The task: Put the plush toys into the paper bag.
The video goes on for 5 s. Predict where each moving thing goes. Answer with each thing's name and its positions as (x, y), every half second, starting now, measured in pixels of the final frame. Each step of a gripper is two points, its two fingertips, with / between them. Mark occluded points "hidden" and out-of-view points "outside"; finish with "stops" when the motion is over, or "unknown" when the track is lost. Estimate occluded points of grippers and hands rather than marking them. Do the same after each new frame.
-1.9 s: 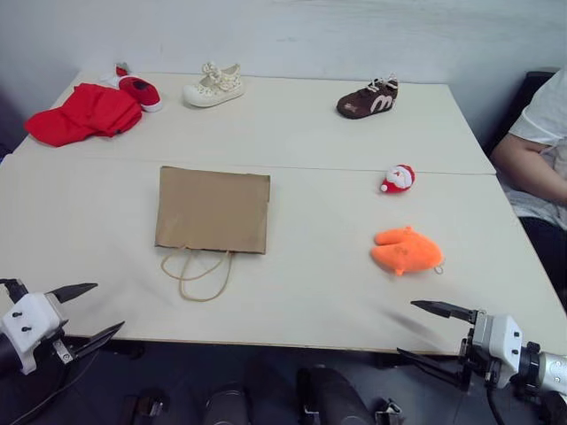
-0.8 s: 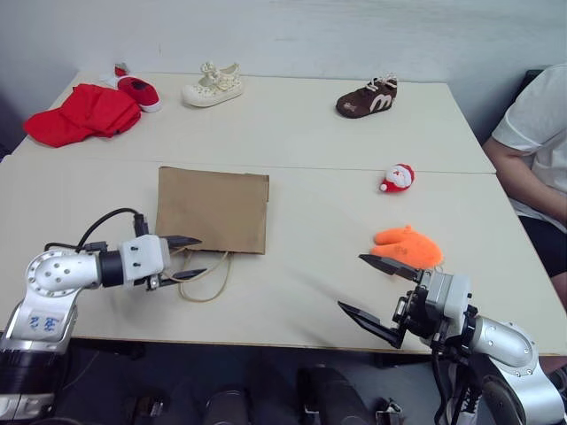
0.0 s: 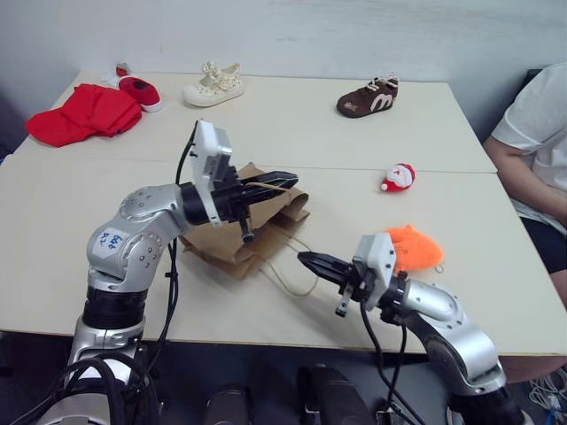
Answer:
brown paper bag: (245, 221) (255, 225) (239, 220) (254, 227) (262, 220) (257, 221) (261, 220) (265, 220) (266, 219) stops
orange plush toy: (408, 251) (408, 251) (408, 251) (408, 251) (408, 251) (408, 251) (393, 239) (378, 228) (312, 227) (263, 224) (253, 225)
left gripper: (297, 176)/(298, 180) (313, 179)/(314, 182) (249, 84)/(252, 88) (290, 132)/(291, 135) (295, 136)/(296, 140) (292, 137)/(294, 141) (294, 136)/(295, 140) (296, 135)/(297, 139) (304, 131)/(306, 135) (309, 125)/(311, 129) (295, 110)/(297, 113)
right gripper: (299, 253)/(298, 257) (259, 242)/(258, 246) (267, 247)/(265, 251) (265, 253)/(264, 257) (342, 206)/(322, 251) (508, 290)/(468, 319) (452, 260)/(430, 280) (396, 230)/(392, 242) (328, 228)/(324, 237) (275, 224)/(272, 231) (270, 215)/(260, 241)

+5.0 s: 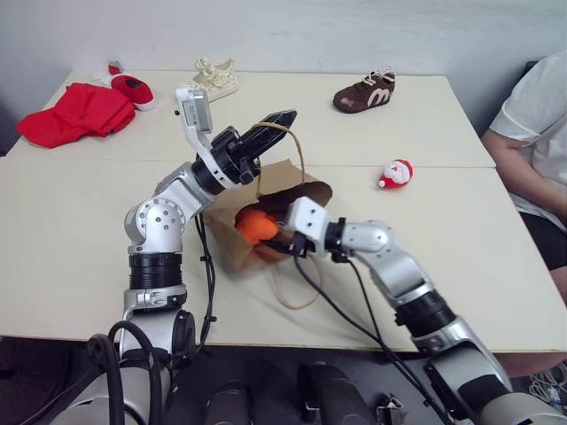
brown paper bag: (264, 215) (276, 209) (264, 213) (271, 208) stops
orange plush toy: (253, 225) (268, 220) (256, 225) (266, 221) stops
Santa plush toy: (396, 174) (406, 178) (392, 174) (403, 177) (403, 176) (400, 175) (397, 174) (392, 174) (379, 176) (337, 194) (294, 206)
left gripper: (295, 110)/(297, 113) (290, 112)/(292, 116) (274, 95)/(276, 97) (283, 96)/(284, 99) (276, 103)/(278, 106) (277, 103)/(280, 106) stops
right gripper: (270, 215)/(260, 241) (352, 212)/(335, 259) (455, 207)/(415, 230) (405, 160)/(377, 178) (404, 167)/(396, 178) (405, 169)/(388, 185) (405, 171)/(380, 193) (396, 169)/(379, 186) (376, 171)/(371, 180) (333, 188)/(331, 195) (290, 198)/(288, 205)

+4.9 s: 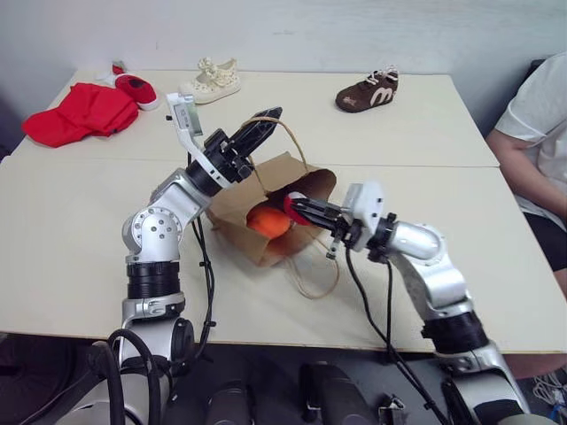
brown paper bag: (268, 209) (262, 202) (263, 203) (263, 205) (263, 205) (274, 193) (271, 199) (264, 209) (252, 211) stops
orange plush toy: (266, 221) (263, 215) (260, 216) (256, 218) (256, 218) (272, 202) (273, 206) (269, 217) hidden hidden (260, 221)
Santa plush toy: (298, 208) (282, 196) (280, 197) (279, 198) (279, 198) (295, 191) (291, 195) (282, 202) hidden hidden (264, 203)
left gripper: (281, 107)/(283, 110) (280, 102)/(282, 104) (275, 100)/(277, 102) (270, 97)/(272, 100) (270, 98)/(273, 101) (259, 95)/(262, 97) (231, 123)/(240, 134) (199, 160)/(216, 180) (180, 199)/(201, 222) (176, 207)/(199, 231) (192, 214)/(218, 241)
right gripper: (293, 199)/(291, 206) (279, 194)/(276, 200) (314, 231)/(311, 236) (348, 268)/(347, 271) (307, 262)/(306, 265) (320, 191)/(318, 194) (348, 192)/(346, 196) (376, 215)/(375, 219) (352, 245)/(345, 265) (320, 244)/(315, 260) (289, 250)/(288, 253)

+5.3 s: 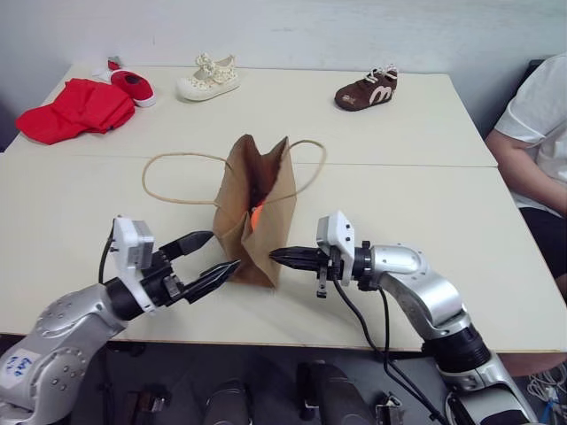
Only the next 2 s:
brown paper bag: (255, 212) (256, 209) (269, 223) (276, 252) (272, 245)
left gripper: (214, 233)/(241, 261) (230, 209)/(260, 230) (240, 226)/(245, 229) (227, 235)/(232, 244) (173, 222)/(184, 259)
right gripper: (270, 253)/(269, 256) (262, 253)/(261, 256) (315, 257)/(315, 260) (402, 268)/(399, 276) (412, 233)/(398, 269)

